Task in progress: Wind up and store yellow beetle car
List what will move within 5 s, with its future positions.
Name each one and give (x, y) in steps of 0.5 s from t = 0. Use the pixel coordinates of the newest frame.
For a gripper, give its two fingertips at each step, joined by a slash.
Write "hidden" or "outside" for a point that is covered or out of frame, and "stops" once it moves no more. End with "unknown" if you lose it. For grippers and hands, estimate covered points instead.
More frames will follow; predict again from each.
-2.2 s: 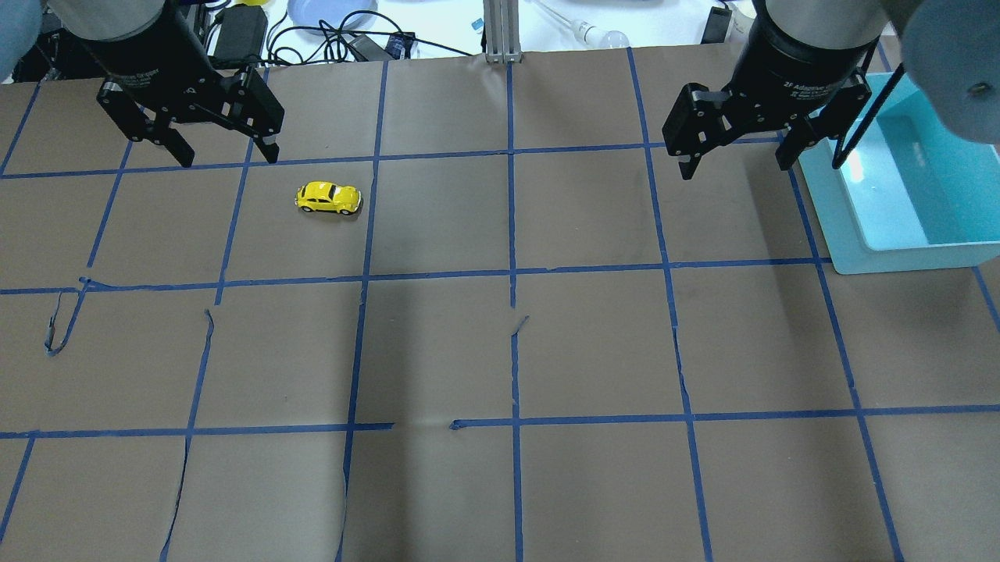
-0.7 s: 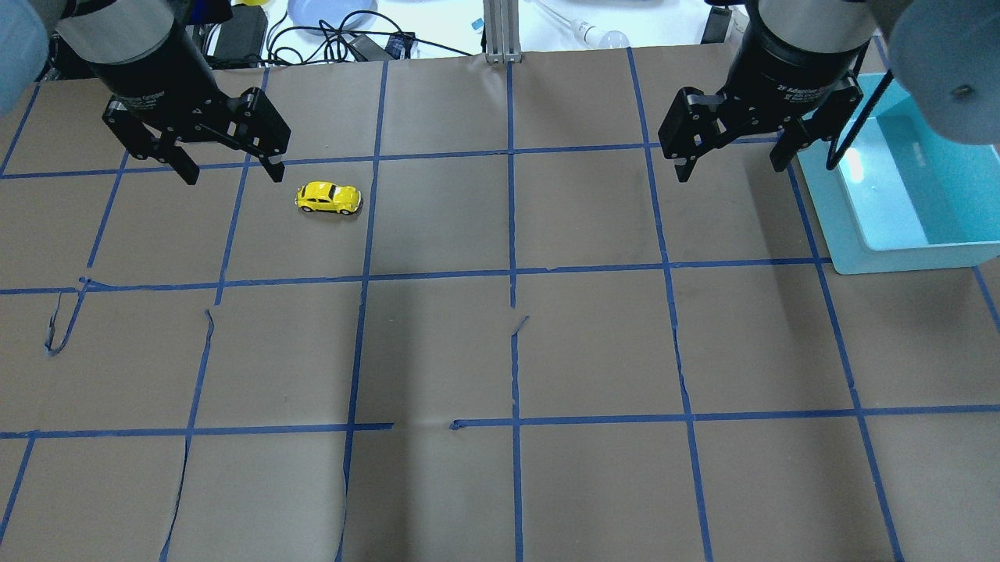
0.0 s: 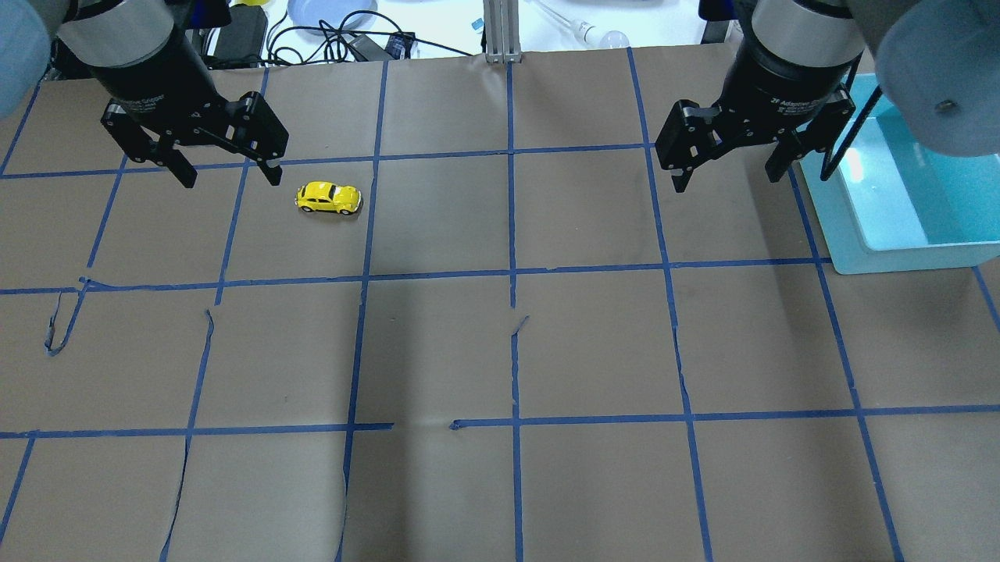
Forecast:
robot's left gripper: (197, 183)/(275, 179) (197, 183)/(275, 179) (202, 185)/(279, 180) (203, 163)/(278, 150) (227, 157)/(292, 127) (254, 160)/(305, 121) (275, 190)/(307, 146) (293, 216)/(317, 173) (303, 212)/(323, 169) (309, 214)/(326, 172) (329, 197)/(336, 176)

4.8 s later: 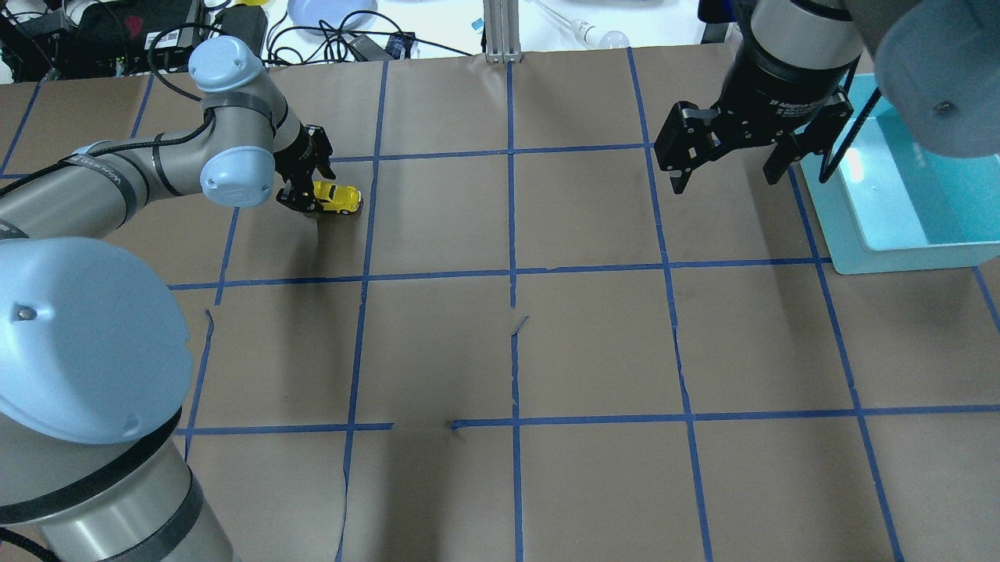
yellow toy beetle car: (328, 198) (340, 182) (398, 173) (435, 189) (428, 202) (403, 202) (375, 200) (345, 199) (312, 202) (280, 206) (251, 212)
robot's left gripper: (318, 210)/(330, 177) (332, 188)/(339, 167) (388, 183)/(391, 160) (435, 198)/(434, 176) (422, 212)/(423, 191) (400, 210)/(400, 189) (365, 205)/(366, 184) (339, 208)/(341, 187) (302, 210)/(306, 189) (268, 219)/(274, 199) (239, 224)/(246, 203)

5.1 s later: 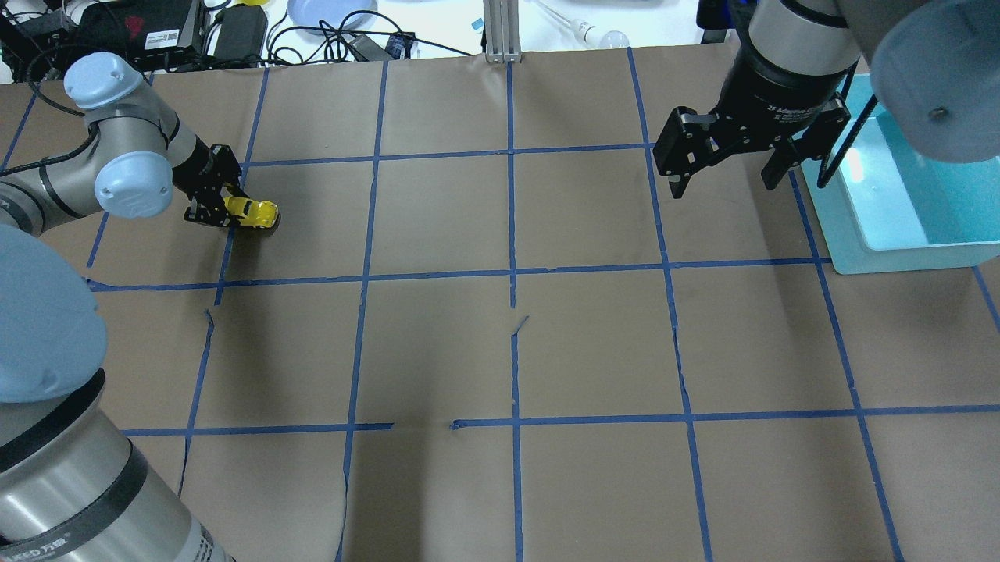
yellow toy beetle car: (248, 212) (290, 218) (346, 225) (463, 235) (542, 243) (556, 245) stops
robot's left gripper: (238, 223)/(245, 202) (225, 220)/(239, 176) (217, 206)/(237, 161) (186, 171)/(235, 136) (180, 139)/(246, 114) (174, 141)/(245, 123) (161, 161)/(238, 153) (158, 174)/(236, 172) (181, 172)/(258, 175) (193, 173)/(269, 176) (195, 178)/(271, 181)
robot's right gripper: (677, 190)/(762, 183) (677, 191)/(762, 184) (677, 191)/(762, 184) (677, 192)/(762, 184) (677, 192)/(761, 185) (679, 179)/(764, 169) (656, 177)/(731, 165) (585, 179)/(638, 152) (539, 234)/(562, 189) (552, 268)/(559, 220) (550, 258)/(551, 209)

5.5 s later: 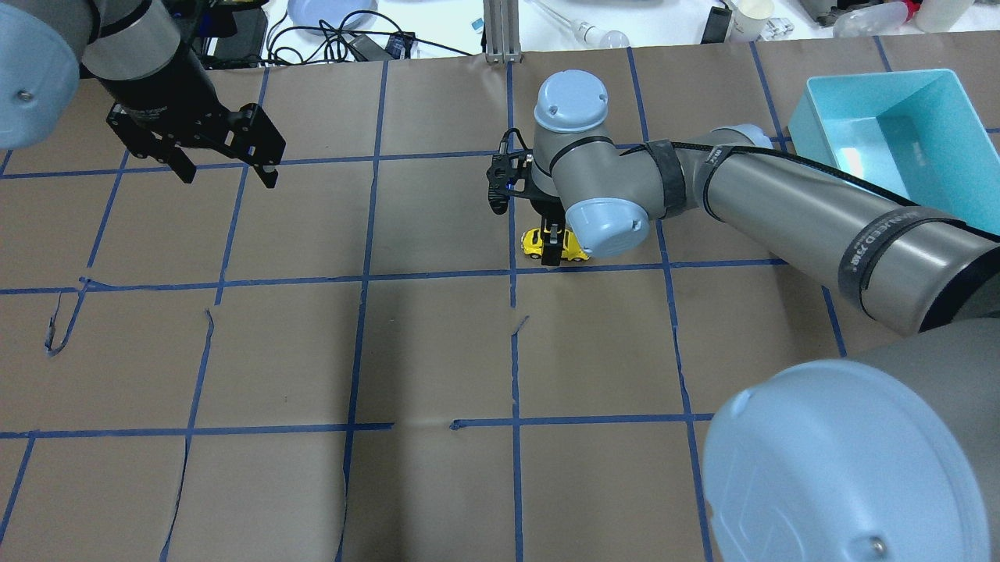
yellow toy beetle car: (556, 245) (556, 244) (558, 234) (697, 173) (837, 159) (923, 164) (938, 181) (922, 185) (904, 187) (892, 191) (884, 199)
robot's left gripper: (196, 179)/(271, 182) (196, 181)/(271, 184) (196, 181)/(271, 184) (196, 181)/(271, 184) (196, 182)/(271, 185) (196, 181)/(271, 184) (203, 180)/(278, 180) (209, 194)/(283, 195) stops
robot's right gripper: (550, 262)/(554, 216) (551, 256)/(553, 229) (562, 232)/(564, 209) (681, 187)/(674, 163) (849, 165)/(825, 145) (954, 167)/(921, 157) (960, 182)/(930, 178) (942, 184)/(913, 180) (922, 186)/(895, 183) (910, 190)/(884, 188) (923, 188)/(874, 184)

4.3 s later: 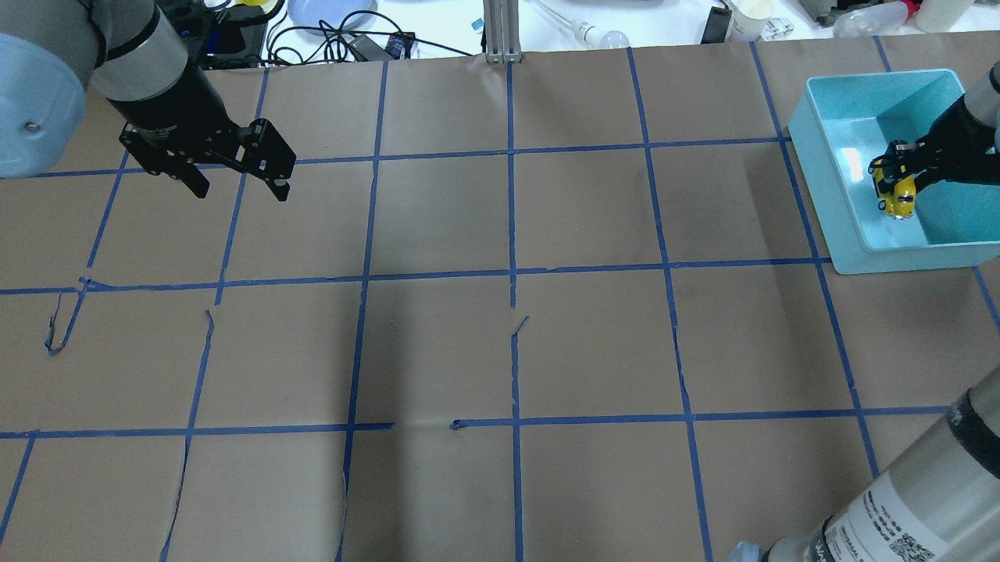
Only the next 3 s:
robot's right gripper: (912, 189)/(886, 187) (914, 192)/(878, 189) (930, 174)/(877, 165) (887, 150)/(836, 129) (765, 161)/(731, 124) (686, 153)/(689, 104) (670, 137)/(718, 101)

